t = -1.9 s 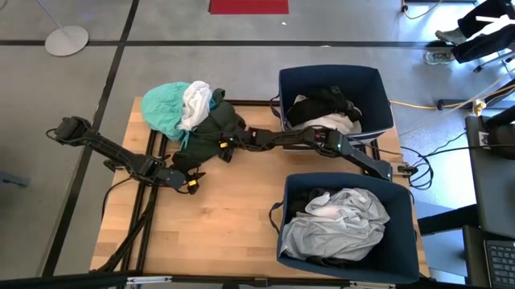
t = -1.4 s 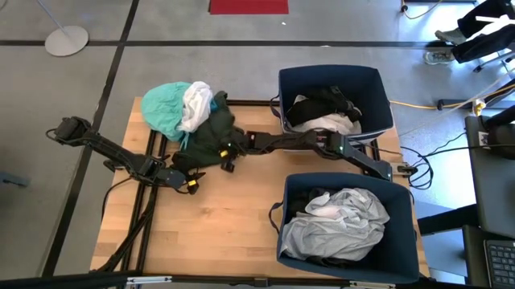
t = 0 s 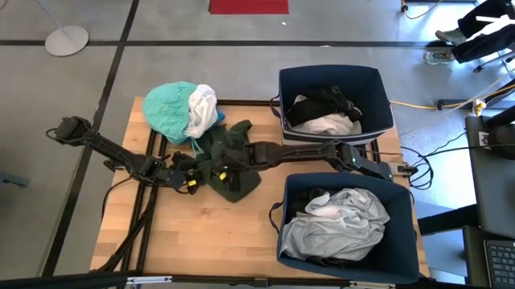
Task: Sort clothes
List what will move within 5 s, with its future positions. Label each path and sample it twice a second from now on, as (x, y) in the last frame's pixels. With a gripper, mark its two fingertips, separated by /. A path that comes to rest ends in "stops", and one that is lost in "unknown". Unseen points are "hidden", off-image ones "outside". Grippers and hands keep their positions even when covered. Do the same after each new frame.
dark green garment: (223, 161) (223, 160) (224, 159) (225, 161) (226, 161) (237, 154) (253, 144) (269, 134) (299, 152) (318, 178) (324, 197)
robot's right gripper: (224, 176)/(226, 159) (226, 177)/(229, 159) (227, 178)/(233, 162) (231, 175)/(232, 173) (229, 174)/(230, 172) (232, 145)/(233, 143) (242, 116)/(244, 114) (261, 109)/(262, 107) (302, 132)/(304, 129) (336, 177)/(337, 174) (329, 209)/(331, 207)

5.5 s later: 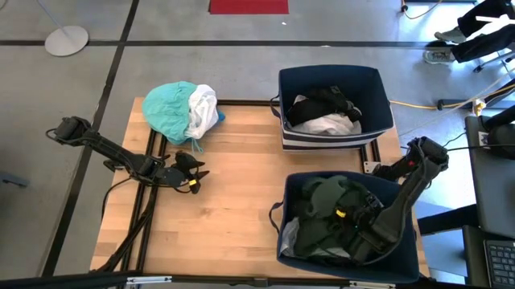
robot's left gripper: (206, 164)/(210, 171) (206, 164)/(210, 171) (206, 164)/(210, 171) (206, 165)/(210, 172) (206, 165)/(210, 172) (206, 165)/(210, 172) (205, 165)/(209, 172) (202, 165)/(206, 172) (202, 164)/(206, 171) (204, 163)/(209, 170) (196, 134)/(202, 143)
robot's right gripper: (341, 213)/(345, 210) (348, 227)/(358, 220) (330, 213)/(339, 204) (295, 157)/(305, 147) (240, 150)/(246, 138) (214, 130)/(220, 120) (208, 123)/(214, 115) (206, 126)/(213, 118) (208, 124)/(213, 116) (204, 131)/(210, 122) (219, 134)/(224, 123)

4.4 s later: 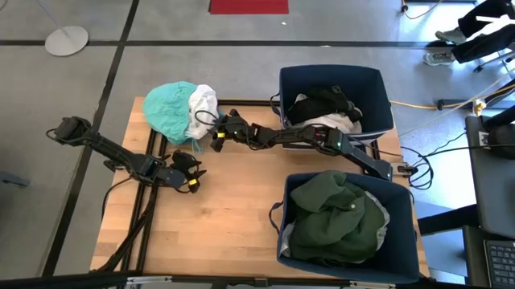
turquoise shorts with white lining: (180, 112) (180, 112) (180, 112) (180, 111) (180, 111) (184, 117) (190, 124) (196, 131) stops
blue garment: (200, 119) (200, 119) (200, 119) (199, 120) (199, 120) (201, 130) (203, 141) (205, 153) stops
robot's left gripper: (202, 163)/(206, 170) (198, 141)/(204, 150) (188, 121)/(196, 127) (191, 127)/(197, 134) (193, 136)/(195, 139) (208, 149)/(208, 149) (214, 160)/(214, 160) (216, 163)/(216, 163) (216, 162)/(216, 162) (217, 156)/(218, 157) (218, 153)/(218, 154)
robot's right gripper: (207, 129)/(213, 120) (216, 131)/(222, 120) (224, 143)/(229, 133) (226, 145)/(231, 134) (227, 145)/(231, 135) (235, 155)/(239, 144) (231, 174)/(231, 162) (217, 179)/(217, 167) (206, 173)/(208, 161) (211, 166)/(215, 155) (211, 172)/(215, 161)

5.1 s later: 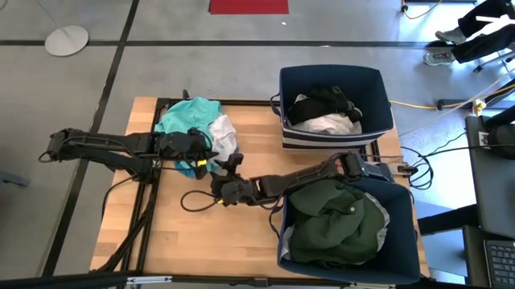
turquoise shorts with white lining: (197, 132) (199, 132) (197, 132) (198, 133) (211, 140) (230, 146) (261, 155) (312, 160) (344, 169) (356, 191) (341, 210)
blue garment: (206, 153) (206, 153) (207, 154) (208, 157) (215, 169) (221, 173) stops
robot's left gripper: (218, 152)/(218, 153) (219, 148)/(219, 148) (218, 154)/(219, 155) (217, 153)/(218, 156) (202, 136)/(203, 143) (200, 138)/(202, 145) (207, 142)/(208, 149) (211, 144)/(213, 151) stops
robot's right gripper: (211, 171)/(215, 160) (214, 165)/(218, 155) (207, 158)/(211, 147) (209, 153)/(210, 150) (215, 135)/(215, 133) (233, 110)/(234, 108) (272, 107)/(273, 104) (335, 112)/(337, 109) (389, 123)/(390, 120) (395, 148)/(395, 144) (358, 182)/(360, 179)

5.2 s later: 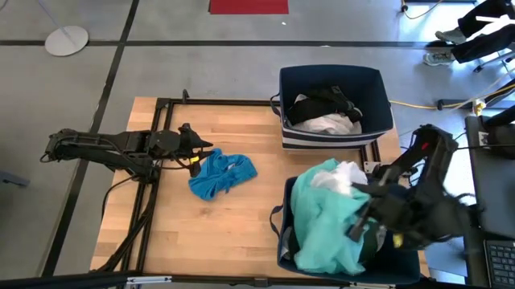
turquoise shorts with white lining: (330, 217) (326, 219) (323, 220) stops
robot's left gripper: (213, 145)/(214, 151) (213, 145)/(214, 151) (215, 147)/(217, 153) (219, 150)/(221, 156) (220, 151)/(221, 157) (220, 151)/(222, 157) (218, 152)/(220, 158) (213, 161)/(215, 167) (209, 164)/(211, 169) stops
robot's right gripper: (339, 183)/(340, 180) (315, 207)/(316, 204) (316, 201)/(317, 200) (310, 205)/(310, 203) (308, 211)/(310, 207) (324, 207)/(329, 196) (299, 180)/(304, 168) (254, 166)/(257, 154) (237, 169)/(238, 158) (230, 177)/(230, 167) (233, 180)/(233, 171)

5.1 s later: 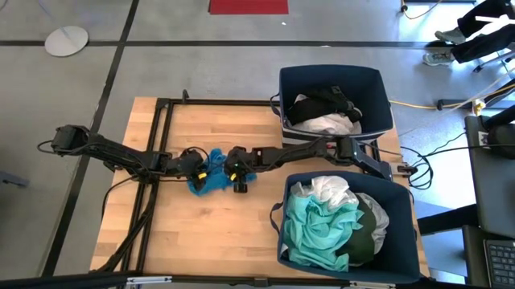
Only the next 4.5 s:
blue garment: (220, 173) (226, 172) (243, 168) (257, 161) (279, 174) (305, 193) (330, 211) (330, 215) stops
robot's right gripper: (233, 179)/(233, 173) (236, 176)/(236, 176) (244, 164)/(244, 164) (258, 146)/(258, 145) (298, 145)/(299, 143) (333, 161)/(333, 159) (343, 201)/(343, 199) (333, 197)/(335, 195) (339, 214)/(345, 203) (325, 168)/(330, 154)

